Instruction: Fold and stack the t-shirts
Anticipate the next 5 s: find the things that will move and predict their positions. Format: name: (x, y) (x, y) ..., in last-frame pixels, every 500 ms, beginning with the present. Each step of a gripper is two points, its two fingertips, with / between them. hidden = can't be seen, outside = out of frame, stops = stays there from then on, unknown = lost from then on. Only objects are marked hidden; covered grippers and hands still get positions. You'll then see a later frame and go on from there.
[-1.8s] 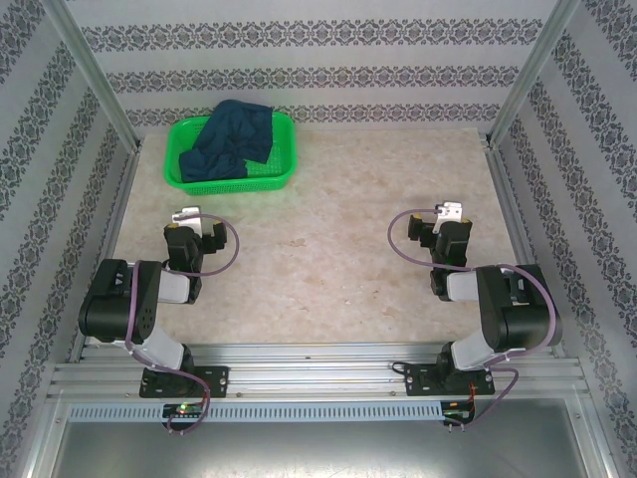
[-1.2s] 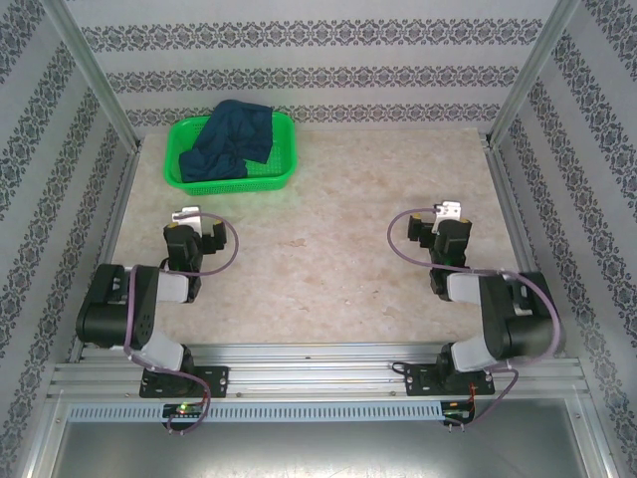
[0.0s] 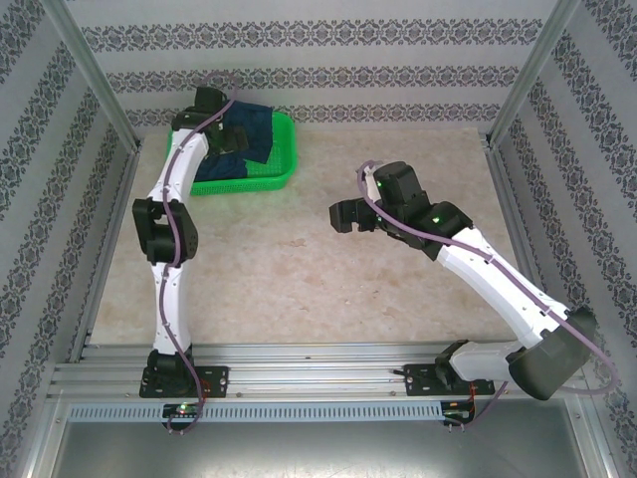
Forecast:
dark blue t-shirt: (229, 142) (229, 142) (233, 135) (237, 128) (241, 118) (240, 98) (306, 152) (349, 204) (309, 236) stops
robot's left gripper: (208, 153)/(238, 145) (213, 164)/(236, 159) (217, 165)/(237, 160) (234, 152)/(234, 152) (220, 68)/(220, 67) (233, 30)/(234, 30) (327, 49)/(328, 49) (313, 161)/(313, 161) (231, 230)/(253, 218) (208, 258)/(239, 241) (235, 278)/(256, 269)
robot's right gripper: (336, 212)/(372, 205) (336, 213)/(372, 208) (339, 213)/(375, 209) (330, 212)/(364, 208) (333, 197)/(367, 197) (343, 190)/(376, 194) (383, 191)/(413, 201) (385, 210)/(414, 222) (359, 238)/(391, 246) (358, 263)/(392, 268) (357, 276)/(389, 281)

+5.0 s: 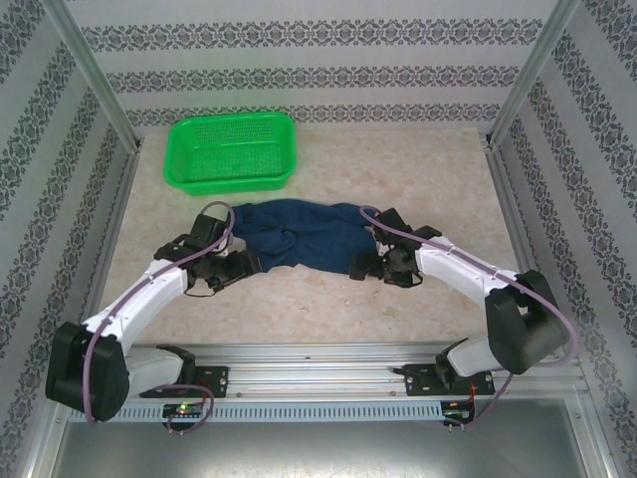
dark blue t-shirt: (309, 236) (309, 236) (309, 236) (312, 235) (310, 234) (311, 242) (313, 250) stops
robot's left gripper: (235, 279)/(256, 269) (245, 270)/(263, 262) (246, 255)/(258, 247) (261, 243)/(261, 243) (258, 222)/(259, 221) (293, 229)/(293, 229) (300, 241)/(320, 238) (280, 243)/(303, 238) (278, 245)/(301, 241) (297, 250)/(318, 253) (306, 238)/(306, 238)
robot's right gripper: (357, 275)/(389, 281) (347, 270)/(379, 276) (339, 268)/(371, 267) (344, 274)/(375, 274) (344, 274)/(376, 274) (358, 267)/(390, 270) (369, 274)/(401, 278) stops

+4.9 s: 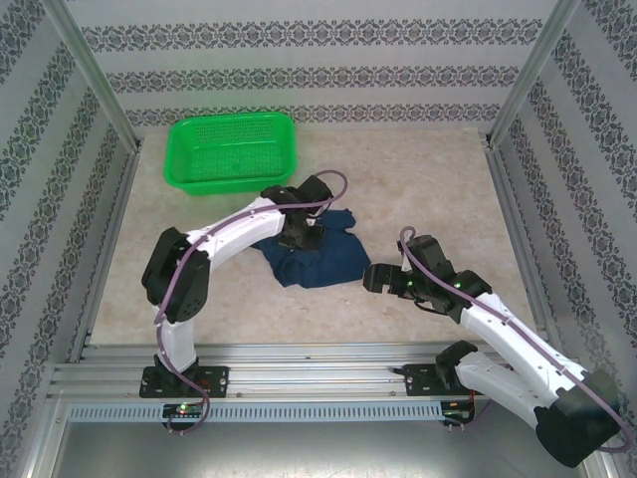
dark blue t-shirt: (313, 250) (293, 249) (277, 249) (277, 249) (277, 249) (306, 215) (321, 198) (314, 211) (310, 219) (307, 225) (306, 229)
robot's left gripper: (307, 247)/(307, 247) (266, 196)/(267, 195) (252, 211)/(252, 211) (255, 208)/(256, 208) (253, 208)/(253, 207) (246, 170)/(247, 170) (239, 136)/(239, 136) (232, 163)/(232, 163) (245, 181)/(245, 181) (237, 178)/(262, 168) (218, 246)/(244, 237)
robot's right gripper: (368, 278)/(400, 283) (367, 275)/(399, 281) (363, 268)/(394, 274) (326, 267)/(354, 260) (321, 252)/(323, 251) (354, 180)/(355, 180) (391, 170)/(391, 169) (387, 193)/(387, 193) (380, 194)/(382, 194) (365, 184)/(387, 186) (316, 282)/(334, 276)

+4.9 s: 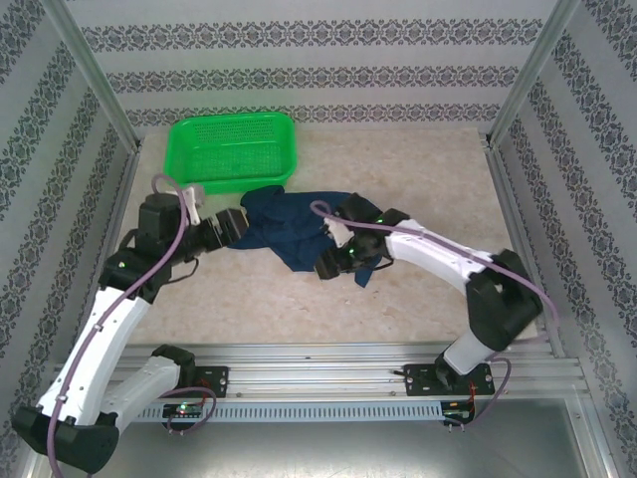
dark blue t-shirt: (306, 229) (306, 229) (305, 232) (302, 238) (301, 242) (301, 242) (302, 240) (300, 236) (323, 199) (330, 211) (324, 250)
robot's left gripper: (219, 228)/(244, 219) (214, 264)/(239, 255) (217, 267)/(242, 259) (221, 279)/(246, 272) (249, 314)/(272, 309) (271, 296)/(290, 292) (291, 271)/(291, 271) (234, 220)/(234, 220) (222, 156)/(222, 156) (216, 173)/(216, 173) (219, 262)/(220, 261)
robot's right gripper: (322, 273)/(341, 267) (315, 272)/(327, 267) (306, 256)/(307, 256) (272, 276)/(279, 276) (320, 241)/(345, 246) (351, 265)/(375, 271) (363, 281)/(385, 292) (369, 247)/(370, 247) (434, 160)/(436, 160) (426, 209)/(428, 209) (391, 277)/(406, 278)

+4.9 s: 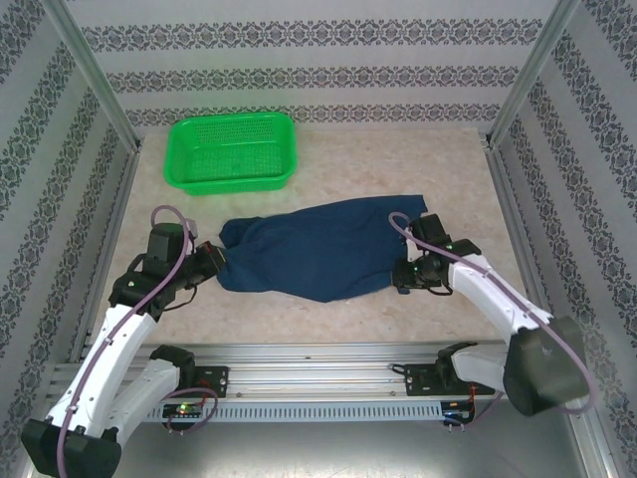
dark blue t-shirt: (323, 250) (324, 251) (324, 252) (324, 252) (324, 252) (324, 252) (307, 228) (309, 177) (302, 152) (292, 135) (292, 143)
robot's left gripper: (219, 257)/(220, 257) (219, 271)/(219, 271) (223, 270)/(223, 270) (224, 270)/(224, 270) (224, 270)/(224, 270) (224, 270)/(224, 270) (217, 205)/(218, 205) (161, 62)/(161, 62) (191, 33)/(192, 33) (222, 6)/(222, 6) (215, 104)/(215, 104)
robot's right gripper: (397, 279)/(406, 280) (397, 270)/(418, 277) (396, 280)/(406, 301) (401, 284)/(405, 305) (401, 291)/(403, 307) (405, 288)/(406, 289) (437, 213)/(437, 213) (501, 90)/(502, 91) (492, 86)/(492, 87) (502, 26)/(503, 26) (478, 149)/(479, 149)

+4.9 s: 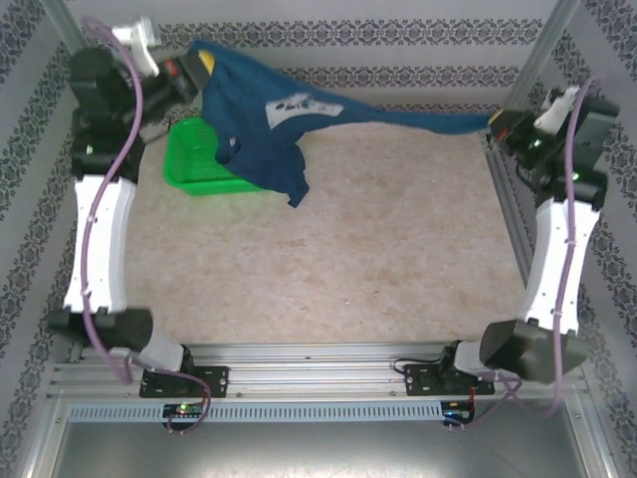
dark blue t-shirt: (285, 122) (322, 232) (322, 256) (322, 255) (322, 254) (322, 253) stops
robot's left gripper: (209, 57)/(209, 56) (217, 250)/(217, 250) (209, 285)/(209, 284) (214, 270)/(214, 269) (217, 262)/(217, 262) (217, 262)/(217, 262) (220, 260)/(220, 260) (222, 257)/(222, 257) (224, 244)/(225, 244) (228, 233)/(228, 233) (219, 225)/(238, 212)
robot's right gripper: (491, 119)/(492, 119) (451, 245)/(451, 246) (446, 280)/(447, 281) (446, 287)/(447, 288) (443, 271)/(443, 272) (439, 261)/(440, 261) (440, 264)/(440, 265) (443, 267)/(444, 268) (441, 267)/(442, 267) (441, 267)/(442, 268) (435, 260)/(454, 268)

